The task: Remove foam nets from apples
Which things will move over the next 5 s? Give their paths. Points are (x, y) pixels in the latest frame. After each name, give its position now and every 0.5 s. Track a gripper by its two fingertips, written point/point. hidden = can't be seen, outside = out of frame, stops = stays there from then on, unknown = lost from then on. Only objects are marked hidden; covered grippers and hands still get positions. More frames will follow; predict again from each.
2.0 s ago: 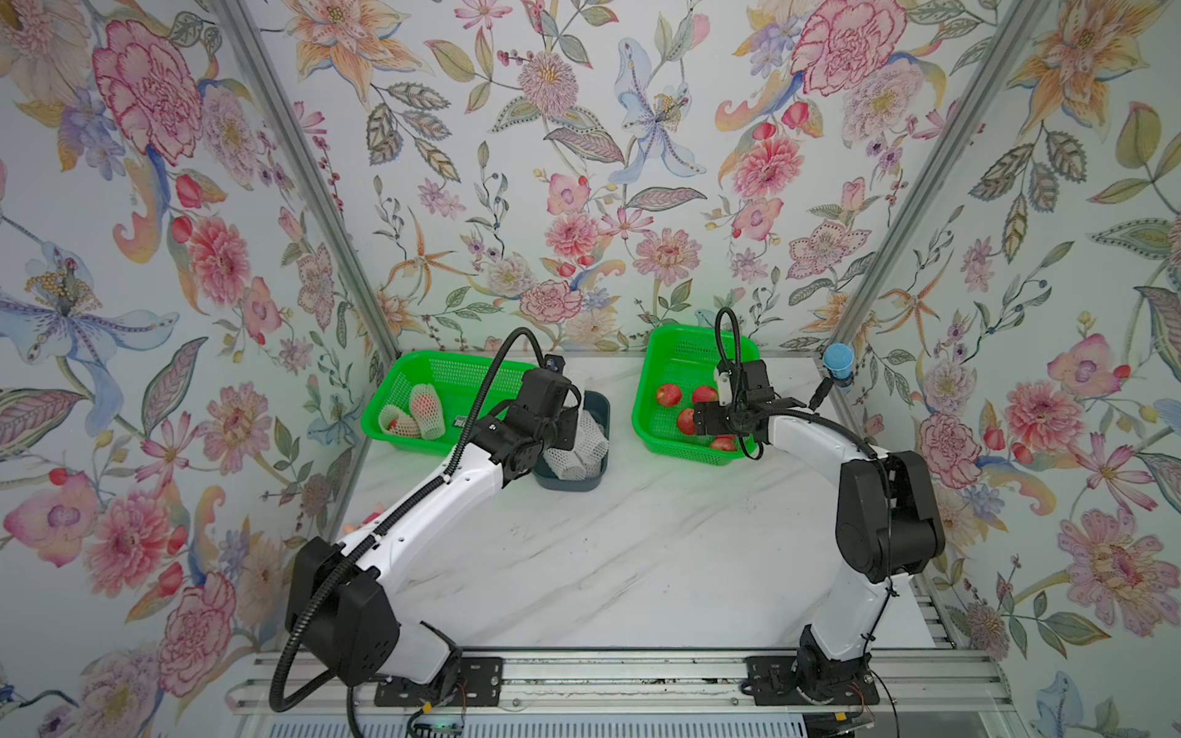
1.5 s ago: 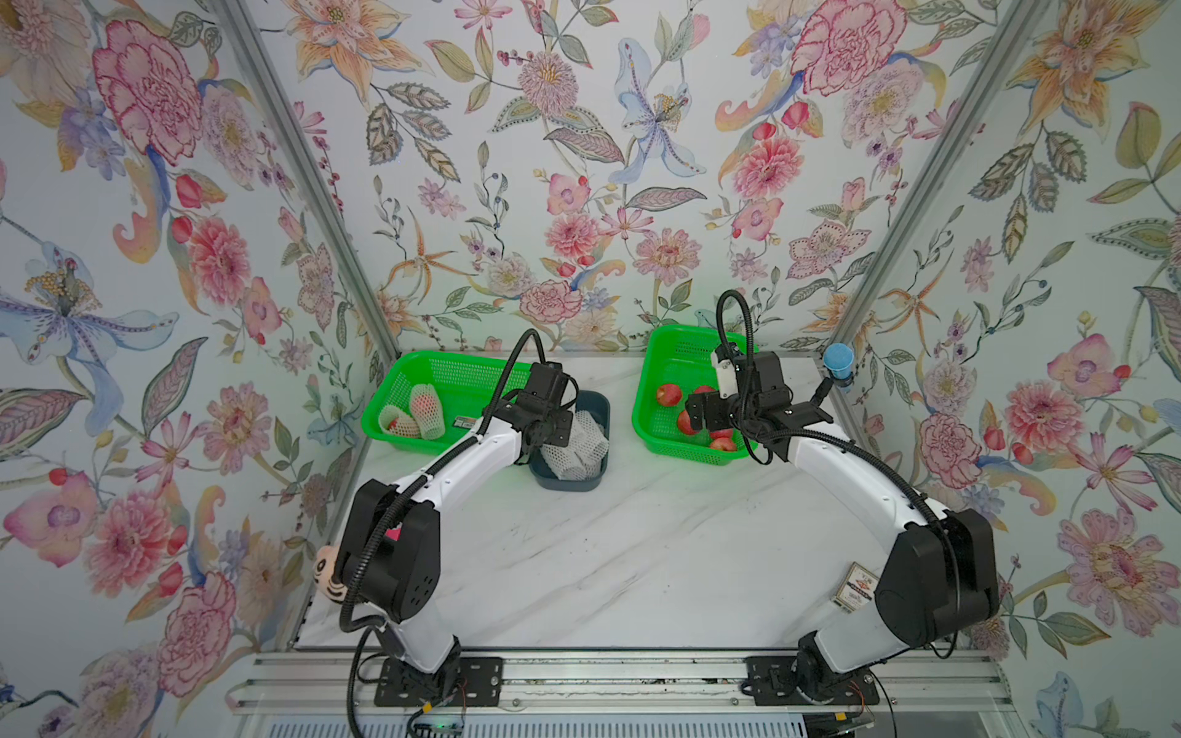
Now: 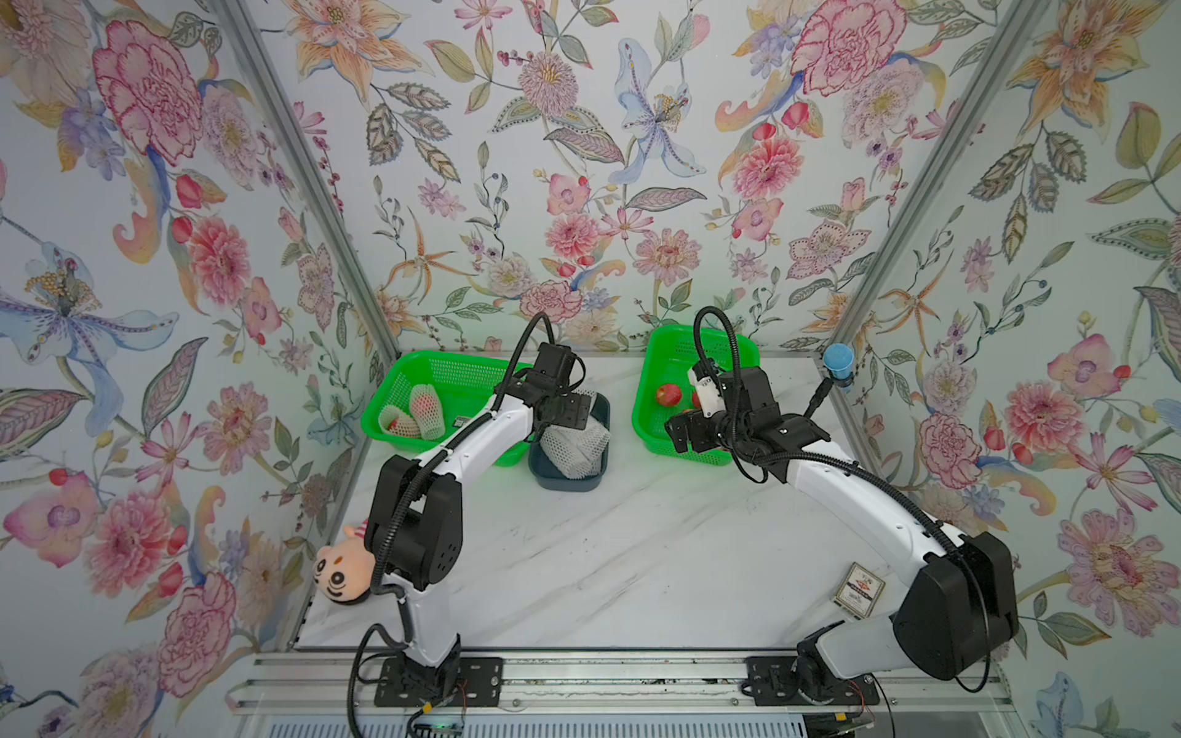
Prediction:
white foam net: (426, 411) hidden (426, 411) (426, 411) (426, 411) (429, 413) (432, 415) (443, 406) (491, 408) (594, 493) (622, 543)
red apple: (424, 406) hidden hidden hidden hidden hidden hidden hidden (489, 402) (593, 497) (622, 546)
robot's left gripper: (538, 402)/(580, 410) (489, 389)/(535, 391) (417, 394)/(458, 385) (418, 388)/(448, 380) (413, 393)/(445, 384) (406, 397)/(438, 388) (411, 410)/(434, 403) (425, 395)/(449, 389) (479, 400)/(504, 399) (587, 504)/(607, 520) (613, 534)/(631, 555)
robot's right gripper: (667, 426)/(709, 413) (650, 436)/(690, 418) (608, 488)/(640, 456) (601, 525)/(633, 492) (599, 528)/(631, 496) (596, 524)/(629, 492) (591, 521)/(624, 489) (593, 513)/(626, 481) (613, 492)/(648, 463) (662, 482)/(702, 467) (671, 526)/(708, 520)

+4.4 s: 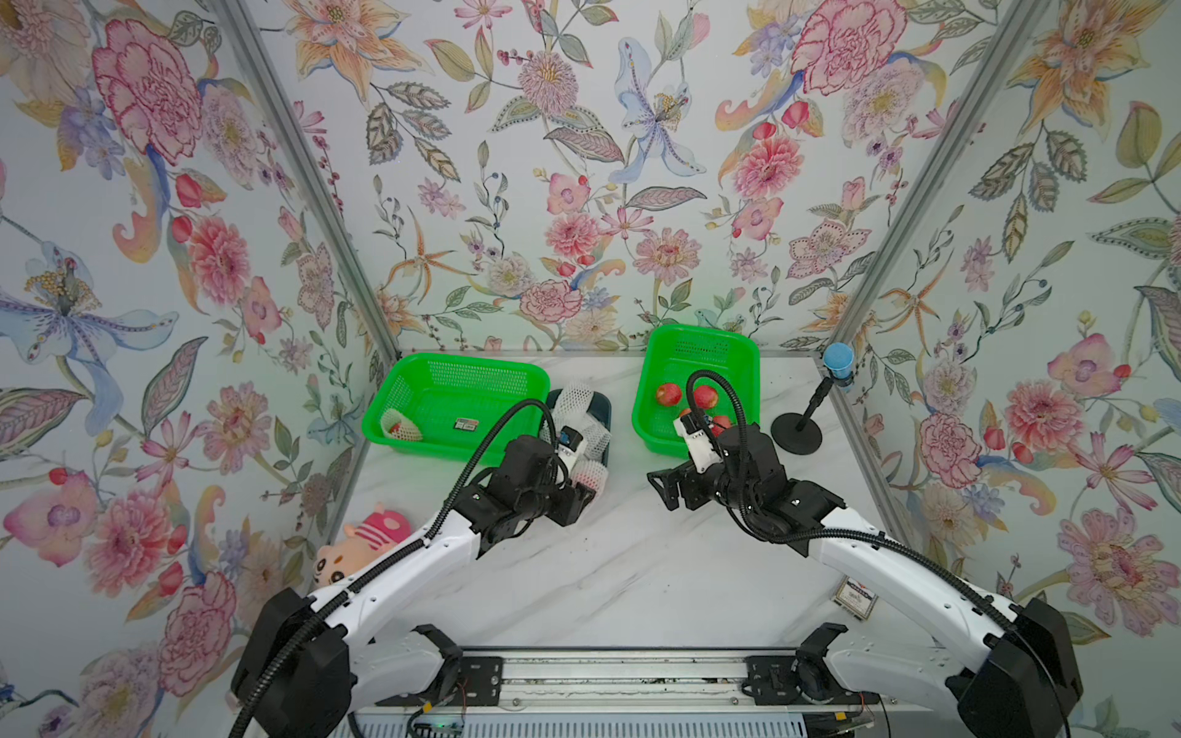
white foam net: (587, 482) (624, 541) (614, 552) (616, 552) (613, 553) (613, 553) (611, 553) (611, 553) (610, 554) (611, 553) (618, 546)
red apple: (585, 485) (624, 544) (616, 552) (618, 553) (614, 553) (614, 552) (614, 552) (615, 552) (618, 552) (622, 551) (638, 537)
robot's left gripper: (572, 483)/(593, 495) (613, 536)/(631, 556) (599, 532)/(628, 566) (588, 544)/(620, 577) (591, 564)/(604, 576) stops
robot's right gripper: (650, 477)/(689, 457) (671, 521)/(709, 514) (660, 533)/(694, 527) (653, 530)/(681, 522) (638, 522)/(651, 517) (631, 532)/(640, 526) (620, 545)/(628, 536) (614, 549)/(621, 539) (615, 564)/(630, 546) (606, 562)/(619, 546) (631, 549)/(648, 537)

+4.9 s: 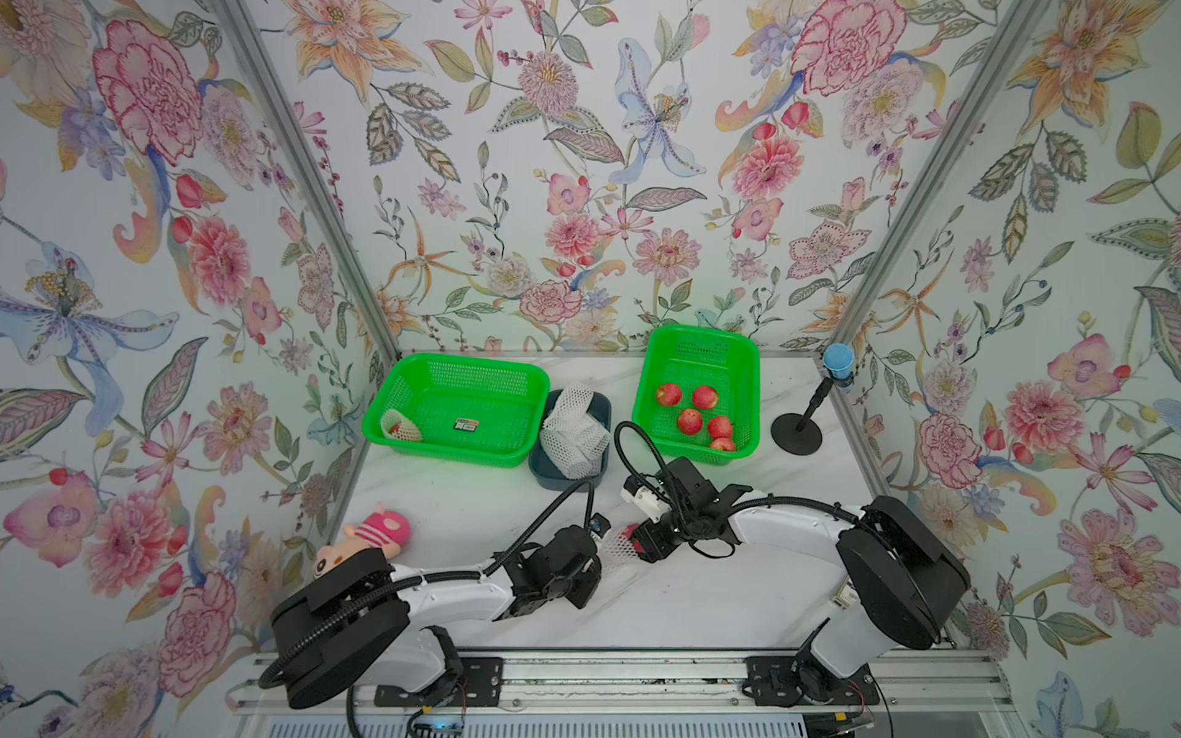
white foam net: (618, 546) (618, 548) (615, 528) (603, 474) (596, 399) (586, 433) (580, 436) (579, 442) (572, 447) (562, 455) (557, 449)
robot's left gripper: (592, 567)/(597, 571) (595, 567)/(597, 569) (594, 558)/(595, 559) (585, 498)/(586, 499) (584, 417)/(585, 418) (571, 427)/(572, 427) (561, 451)/(563, 451) (566, 449)/(567, 449) (541, 440)/(574, 438) (499, 423)/(543, 420) (494, 432)/(538, 428)
robot's right gripper: (626, 551)/(642, 538) (639, 541)/(663, 527) (644, 529)/(669, 517) (640, 519)/(668, 504) (638, 517)/(668, 498) (618, 466)/(649, 448) (586, 418)/(596, 414) (569, 423)/(578, 421) (565, 428)/(573, 427) (542, 439)/(551, 436) (543, 423)/(569, 410)

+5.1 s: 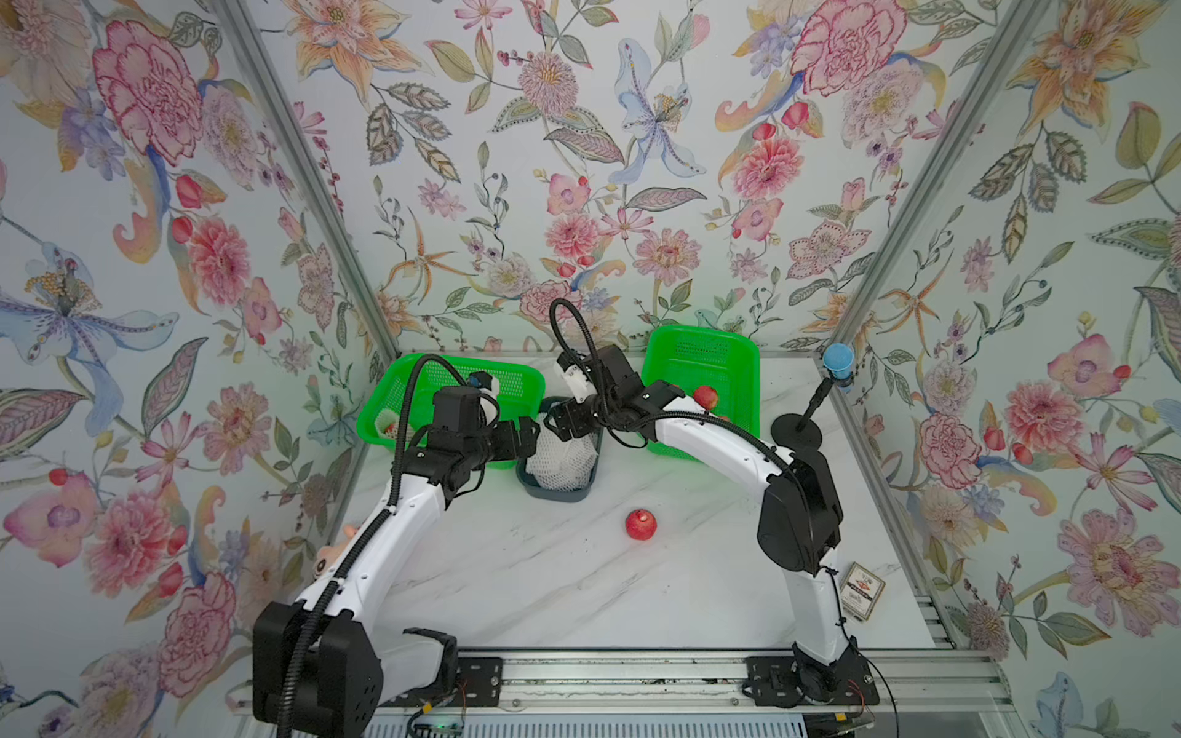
red apple: (640, 524) (640, 524) (640, 524) (640, 527) (649, 487) (689, 420) (687, 391) (688, 388) (688, 396) stops
robot's left gripper: (494, 432)/(538, 428) (491, 435)/(535, 430) (489, 440)/(533, 435) (483, 439)/(528, 433) (480, 435)/(525, 429) (481, 437)/(525, 431) (480, 431)/(524, 424) (470, 433)/(515, 425) (462, 440)/(507, 432) (451, 432)/(496, 422) (417, 407)/(461, 391)
robot's right gripper: (545, 423)/(575, 409) (604, 494)/(641, 472) (613, 521)/(648, 500) (625, 530)/(646, 517) (633, 490)/(654, 479) (677, 415)/(699, 412) (672, 391)/(692, 390) (673, 380)/(693, 379) (672, 382)/(697, 380) (659, 383)/(693, 376) (645, 382)/(684, 366)

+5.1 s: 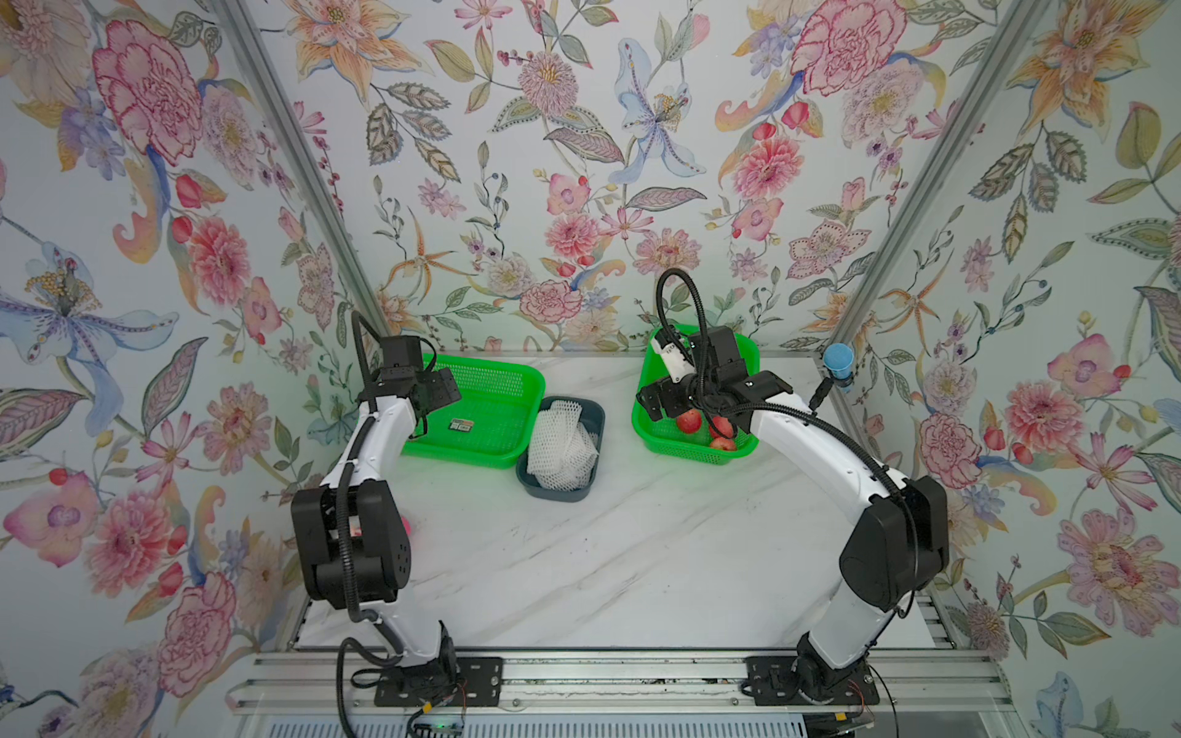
white foam net: hidden hidden hidden hidden (404, 428) (404, 428) hidden hidden hidden hidden (561, 556)
robot's left gripper: (403, 404)/(447, 386) (391, 410)/(432, 395) (379, 418)/(421, 406) (371, 423)/(415, 411) (381, 428)/(421, 415) (393, 434)/(424, 424) (403, 431)/(424, 424) (421, 413)/(442, 404) (459, 399)/(482, 394) (528, 495)/(551, 497) (563, 561)/(583, 565)
robot's right gripper: (639, 398)/(678, 379) (649, 443)/(687, 425) (648, 449)/(685, 432) (637, 454)/(673, 435) (630, 456)/(667, 436) (628, 456)/(665, 436) (630, 455)/(667, 435) (629, 456)/(665, 435) (615, 488)/(650, 462) (613, 519)/(649, 491) (612, 532)/(647, 507)

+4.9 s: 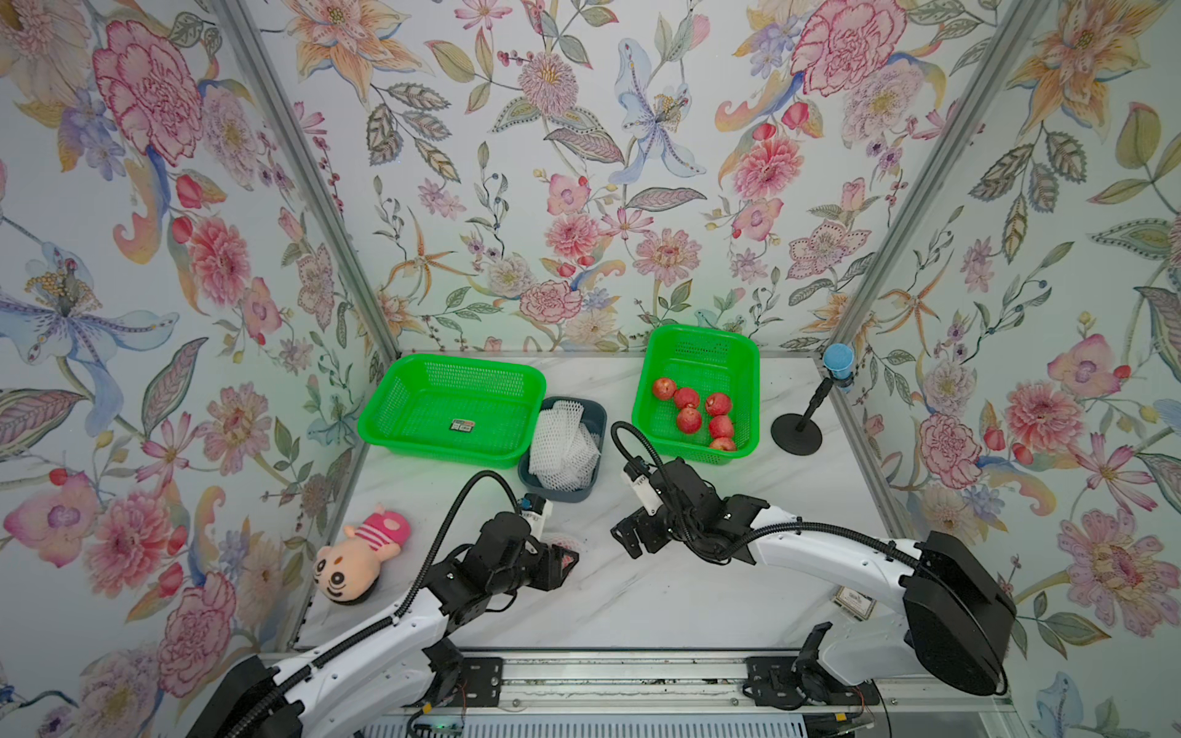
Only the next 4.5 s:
white foam net: (559, 555) (570, 557) (580, 559) (582, 561) (582, 562) (577, 561) (573, 559) (569, 561) (564, 562) (560, 564)
red-yellow apple: (563, 557) (574, 559) (584, 561) (585, 563) (586, 564) (581, 562) (578, 560) (576, 559) stops
robot's left gripper: (557, 554)/(578, 558) (577, 558)/(598, 561) (573, 555)/(602, 557) (561, 552)/(601, 556) (549, 549)/(589, 552) (540, 545)/(566, 544) (550, 552)/(553, 552) (549, 560)/(551, 560) stops
robot's right gripper: (613, 532)/(649, 506) (615, 540)/(649, 514) (623, 551)/(653, 523) (625, 564)/(652, 534) (616, 581)/(636, 550) (610, 582)/(625, 559) (603, 577)/(612, 562) (592, 571)/(602, 554) (573, 570)/(584, 545) (567, 581)/(579, 552)

